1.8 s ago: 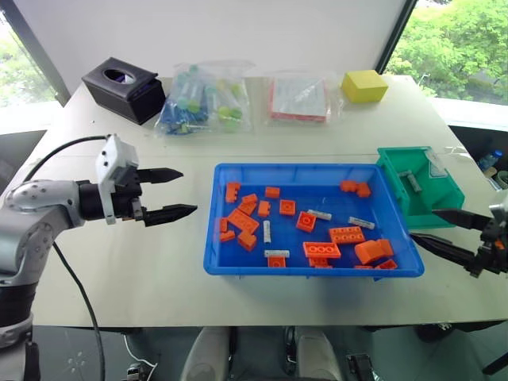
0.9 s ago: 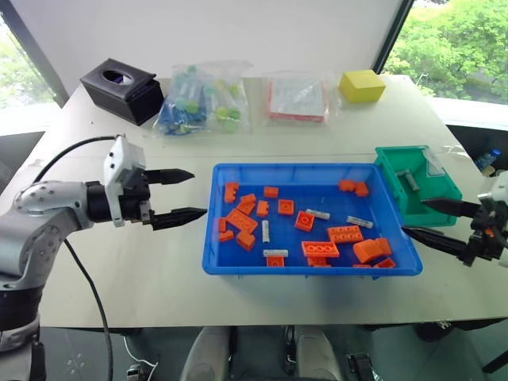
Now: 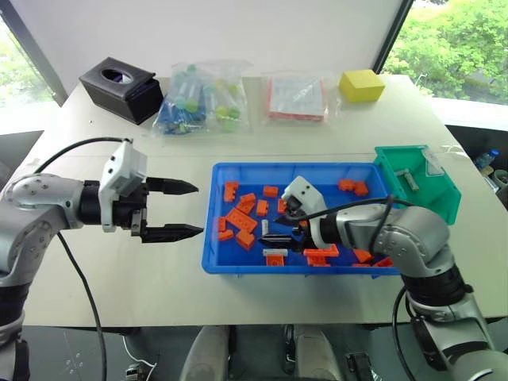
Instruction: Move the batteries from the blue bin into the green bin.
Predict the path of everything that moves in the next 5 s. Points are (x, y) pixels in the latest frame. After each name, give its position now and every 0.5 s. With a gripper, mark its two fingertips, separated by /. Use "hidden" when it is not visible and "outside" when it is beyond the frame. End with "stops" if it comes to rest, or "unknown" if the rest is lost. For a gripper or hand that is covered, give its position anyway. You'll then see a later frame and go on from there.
small orange brick: (275, 261) (268, 260) (268, 260) (268, 260) (269, 260) (270, 260) (270, 260) (270, 260) (262, 261) (242, 263) (236, 263)
left gripper: (199, 190)/(204, 229) (199, 189)/(205, 230) (204, 193)/(208, 235) (209, 196)/(211, 240) (214, 201)/(215, 246) (215, 204)/(217, 247) (215, 207)/(219, 248) (214, 205)/(220, 245) (214, 198)/(221, 237) (215, 193)/(223, 232) (215, 191)/(223, 230)
right gripper: (274, 221)/(258, 240) (270, 212)/(253, 230) (280, 201)/(268, 214) (290, 190)/(284, 198) (337, 165)/(336, 168) (339, 179)/(339, 192) (311, 207)/(312, 232) (286, 227)/(289, 259) (272, 235)/(276, 258) (271, 239)/(272, 250) (270, 241)/(271, 250)

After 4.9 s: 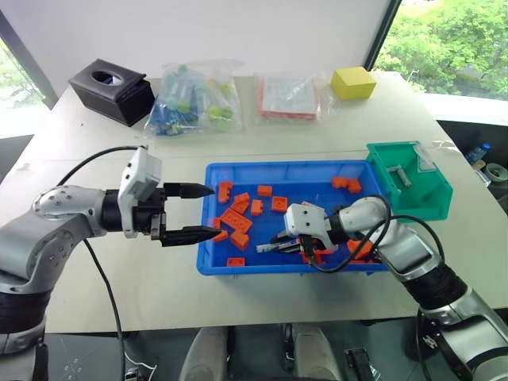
grey battery: (268, 248) (268, 248) (267, 242) (376, 196) (426, 184) (402, 206) hidden hidden (406, 207) hidden hidden
grey battery: hidden hidden (315, 210) (314, 210) (313, 210) (314, 210) (316, 210) (316, 210) (349, 178) hidden hidden
left gripper: (215, 191)/(223, 231) (216, 189)/(223, 228) (217, 187)/(225, 226) (220, 185)/(227, 224) (221, 184)/(228, 223) (220, 185)/(228, 223) (219, 183)/(228, 221) (219, 180)/(228, 218) (219, 177)/(228, 216) stops
right gripper: (270, 240)/(271, 250) (270, 241)/(270, 251) (271, 237)/(269, 246) (380, 194)/(376, 201) (434, 160)/(423, 170) (379, 166)/(365, 185) (323, 197)/(317, 219) (324, 203)/(319, 219) (354, 176)/(350, 184) (373, 168)/(369, 179) (368, 186)/(364, 206)

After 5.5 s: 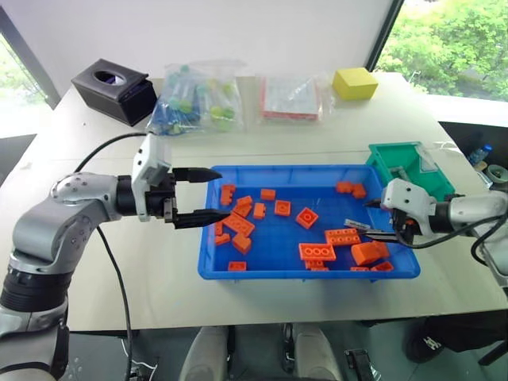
grey battery: (357, 225) (357, 224) (357, 223) (358, 223) (357, 222) (357, 222) (358, 224) (358, 225) (380, 214) (401, 203) (414, 197)
left gripper: (222, 175)/(231, 214) (223, 175)/(232, 213) (223, 173)/(233, 212) (224, 171)/(234, 210) (225, 169)/(235, 208) (225, 169)/(236, 207) (225, 168)/(236, 206) (225, 167)/(237, 205) (223, 166)/(233, 203) (221, 165)/(230, 202) (215, 164)/(225, 199)
right gripper: (364, 204)/(359, 233) (361, 207)/(356, 227) (360, 211)/(355, 226) (358, 215)/(355, 227) (357, 216)/(357, 228) (356, 217)/(355, 228) (355, 219)/(354, 228) (355, 220)/(354, 228) (386, 195)/(378, 208) (417, 170)/(401, 188) (444, 170)/(425, 192)

